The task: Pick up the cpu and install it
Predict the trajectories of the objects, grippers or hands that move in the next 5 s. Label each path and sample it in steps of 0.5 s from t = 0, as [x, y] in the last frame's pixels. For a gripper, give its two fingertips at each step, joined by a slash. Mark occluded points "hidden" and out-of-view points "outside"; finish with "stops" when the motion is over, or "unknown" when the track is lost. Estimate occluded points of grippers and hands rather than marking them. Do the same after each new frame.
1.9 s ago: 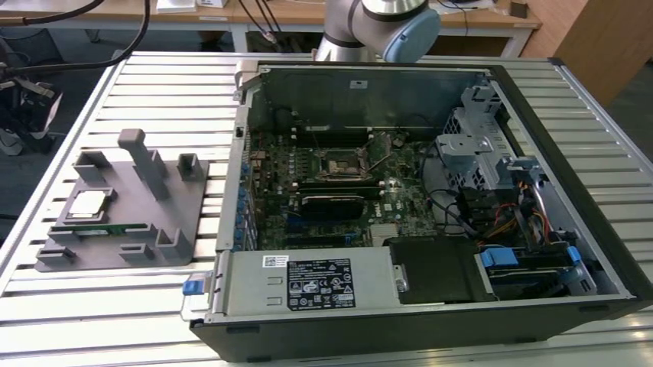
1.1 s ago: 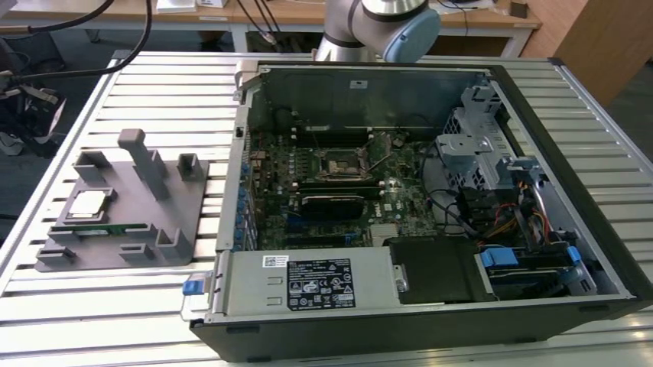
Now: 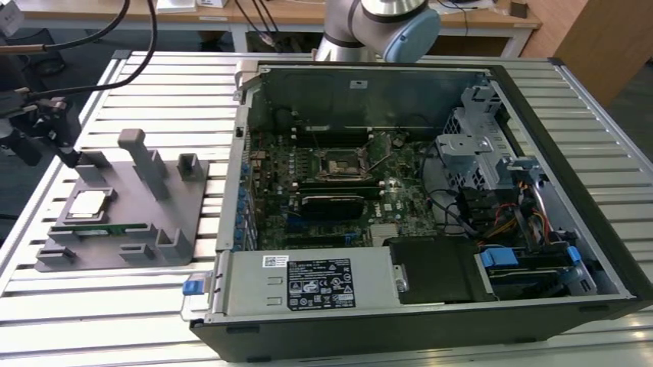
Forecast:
gripper: [81, 171]/[52, 171] [87, 174]/[46, 174] [89, 178]/[49, 178] [90, 181]/[50, 181] [92, 185]/[53, 185] [95, 188]/[57, 188] [97, 191]/[60, 191] [99, 193]/[63, 192] [101, 196]/[64, 195] stops

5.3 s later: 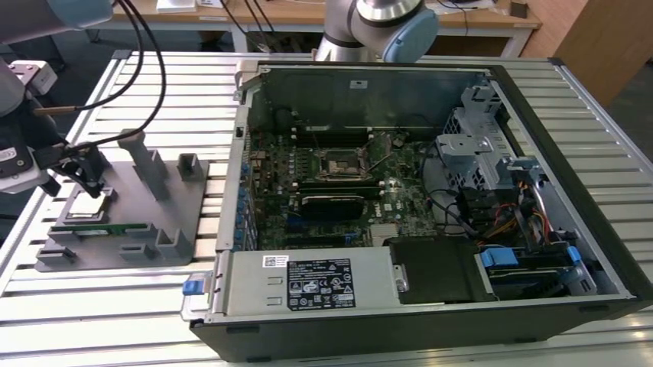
gripper: [103, 200]/[68, 200] [104, 201]/[69, 201] [105, 202]/[70, 202] [107, 205]/[71, 204] [109, 207]/[75, 207] [111, 209]/[76, 208] [112, 209]/[78, 208] [113, 210]/[79, 209] stops

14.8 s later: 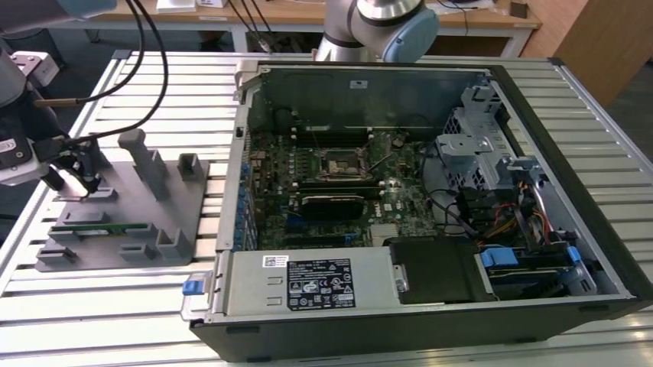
silver square CPU: [75, 185] [74, 184] [73, 183] [73, 182] [72, 180] [72, 179] [71, 178] [70, 176] [69, 174] stops
gripper: [100, 195]/[71, 194] [99, 194]/[71, 193] [99, 193]/[70, 192] [98, 192]/[70, 191] [98, 191]/[69, 190] [97, 189]/[69, 189] [97, 188]/[68, 188] [97, 187]/[68, 186] [96, 185]/[67, 185] stops

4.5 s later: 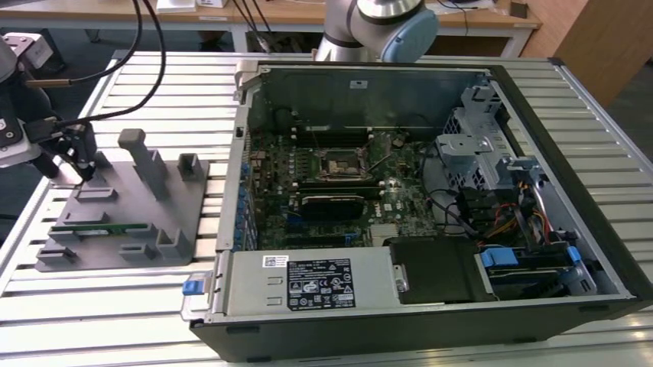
silver square CPU: [68, 172] [67, 171] [66, 169] [65, 168] [65, 166] [64, 164] [62, 162] [61, 160] [59, 158] stops
gripper: [95, 183]/[66, 182] [94, 181]/[65, 180] [93, 179]/[64, 179] [93, 178]/[63, 177] [92, 177]/[63, 176] [91, 175]/[61, 174] [90, 172]/[60, 172] [89, 171]/[59, 170] [88, 169]/[58, 168] stops

